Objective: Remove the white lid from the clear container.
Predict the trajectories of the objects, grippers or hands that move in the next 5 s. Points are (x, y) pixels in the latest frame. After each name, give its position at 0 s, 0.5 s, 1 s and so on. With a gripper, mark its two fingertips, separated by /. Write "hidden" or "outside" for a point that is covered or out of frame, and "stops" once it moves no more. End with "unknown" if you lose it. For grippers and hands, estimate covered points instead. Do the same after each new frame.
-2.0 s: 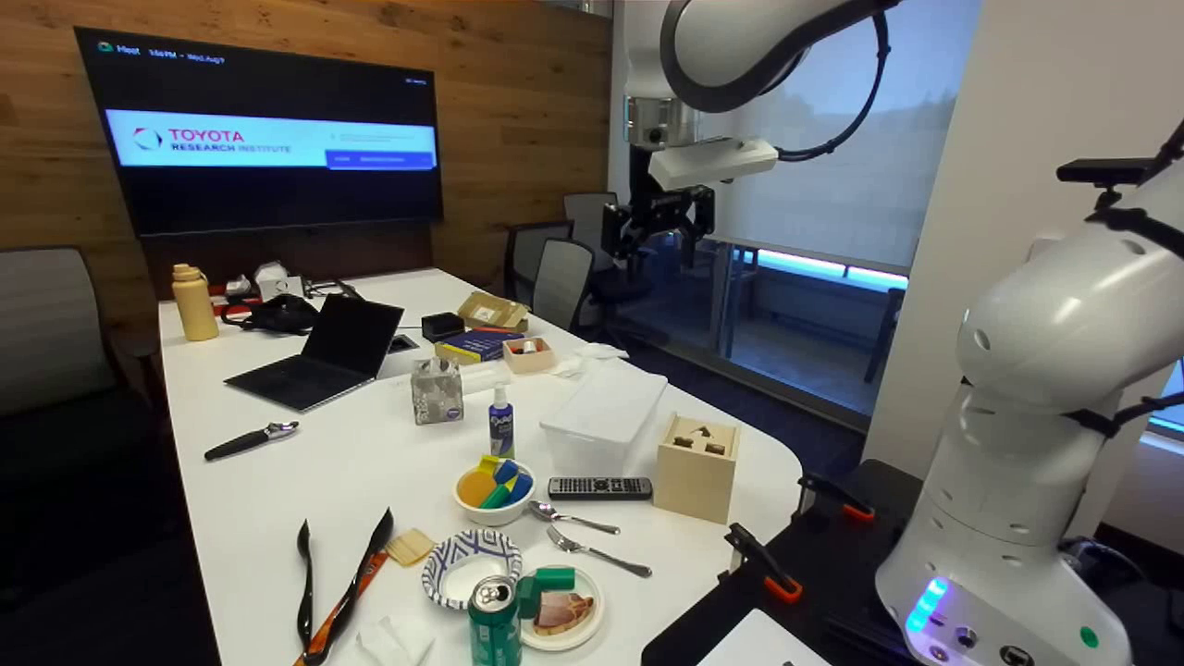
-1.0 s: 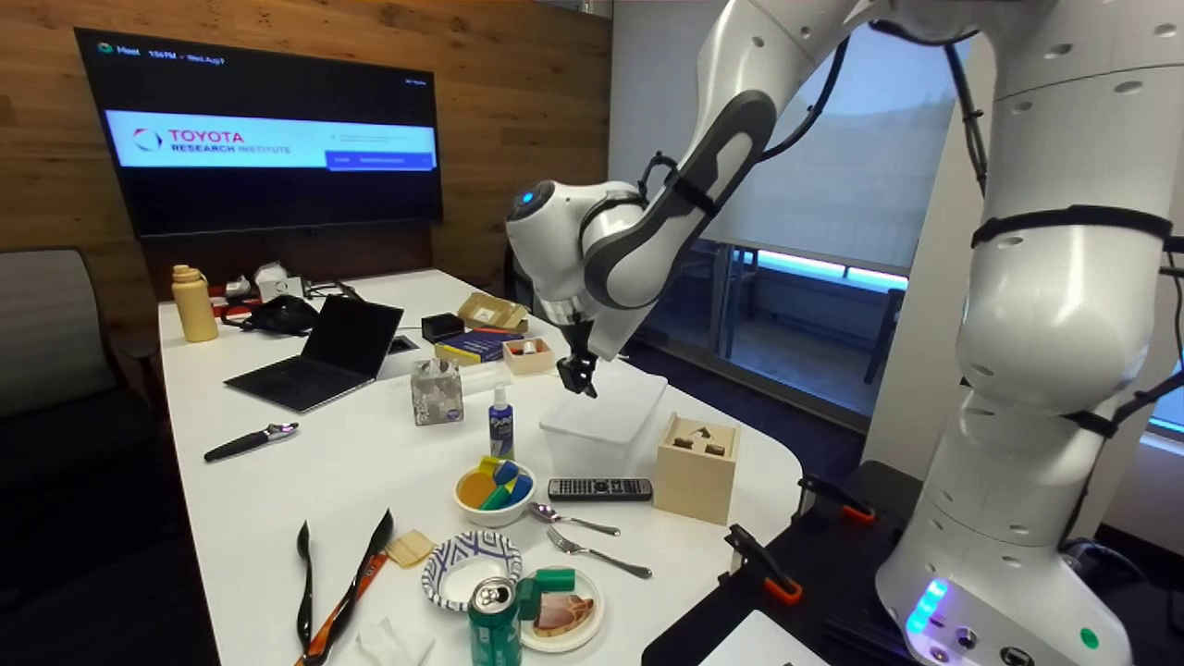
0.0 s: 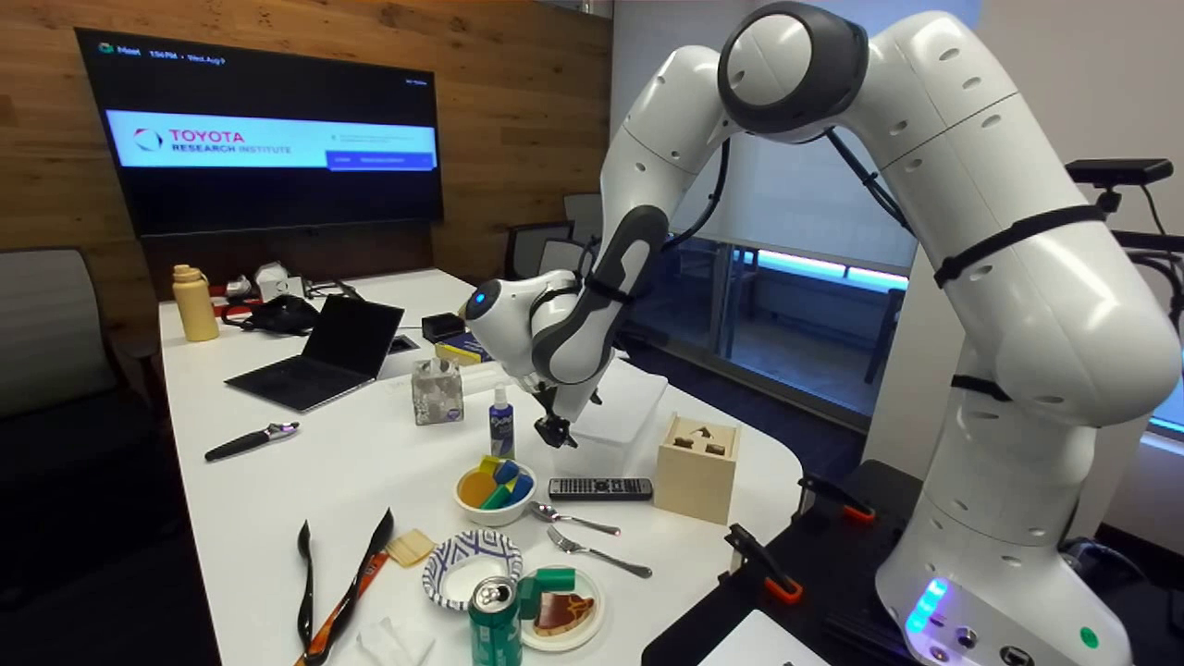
white lid: (605, 401) (605, 401) (605, 401) (605, 401) (605, 401) (605, 401) (603, 399) (598, 396) (592, 390) (595, 382) (607, 375)
gripper: (594, 405)/(572, 444) (597, 405)/(579, 443) (596, 408)/(580, 446) (597, 414)/(581, 451) (595, 427)/(584, 451) (591, 428)/(585, 442) (589, 424)/(583, 438) (590, 423)/(585, 435) (588, 418)/(584, 428) (586, 392)/(578, 402) (592, 374)/(580, 386)

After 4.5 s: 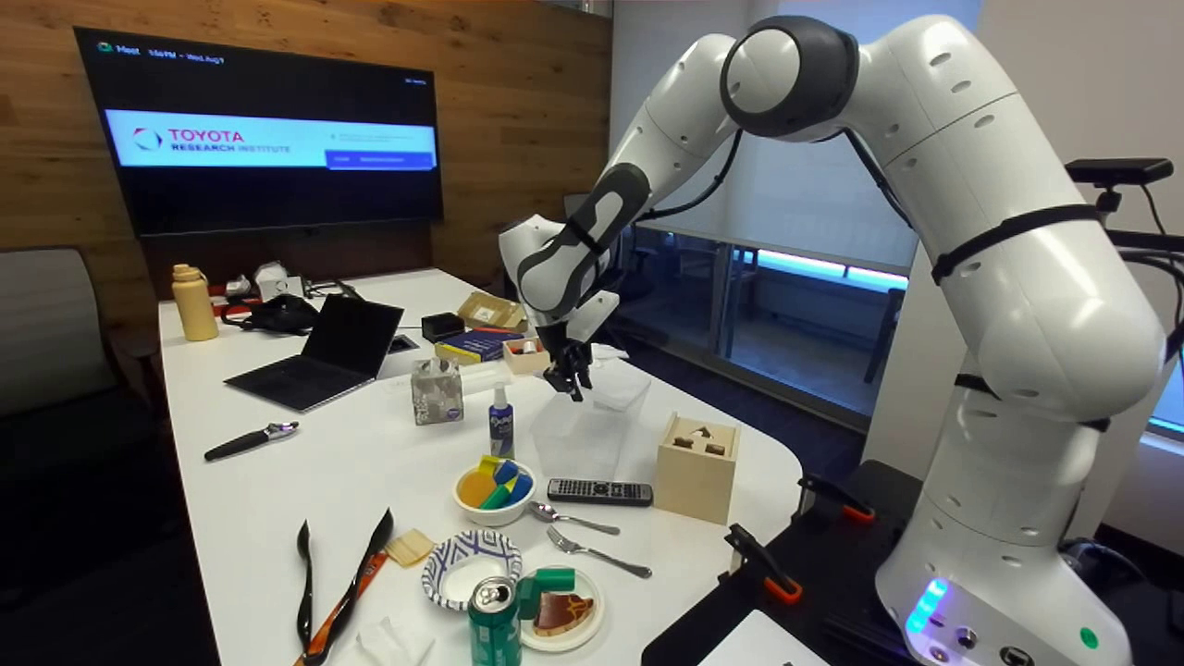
white lid: (596, 381) (608, 374) (620, 375) (627, 386) (628, 392) (627, 392) (627, 392) (627, 392) (626, 390) stops
clear plastic container: (588, 424) (595, 427) (607, 427) (614, 430) stops
gripper: (586, 390)/(578, 401) (593, 373)/(581, 385) (619, 372)/(605, 382) (648, 370)/(633, 379) (666, 365)/(651, 374) (661, 368)/(634, 382) (661, 392)/(621, 410) (659, 416)/(619, 434) (651, 415)/(613, 431) (650, 403)/(612, 418) (645, 392)/(609, 407)

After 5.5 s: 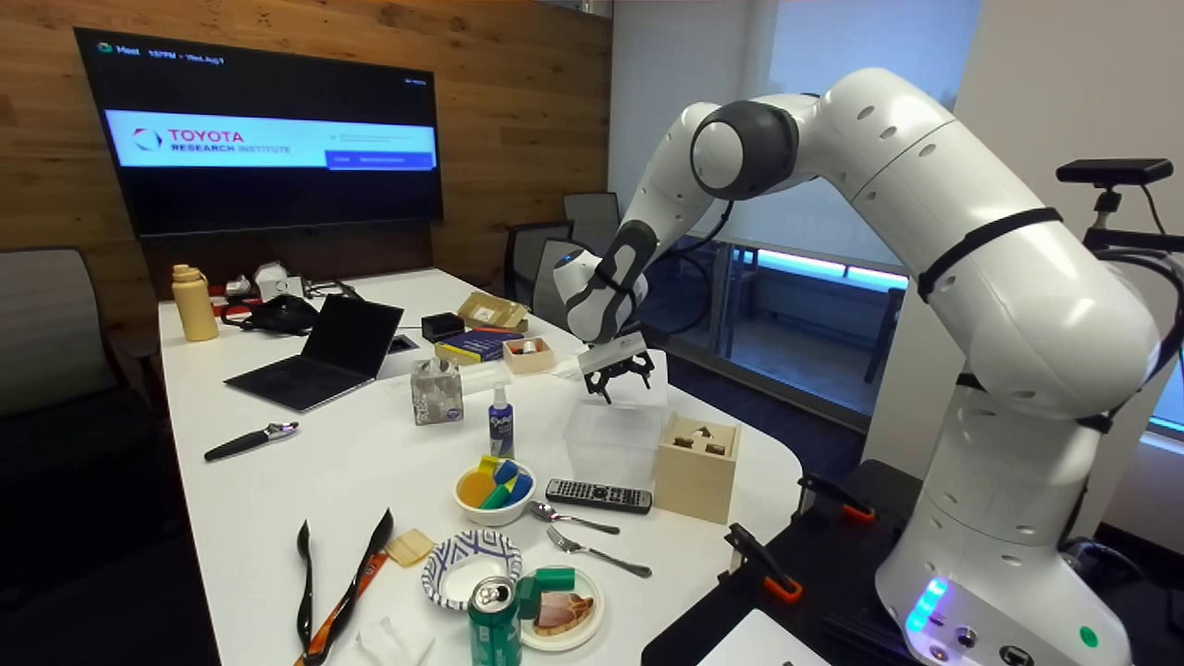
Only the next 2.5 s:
gripper: (646, 387)/(610, 401) (646, 387)/(610, 401) (648, 383)/(613, 396) (638, 384)/(603, 398) (632, 375)/(592, 391) (629, 364)/(585, 379)

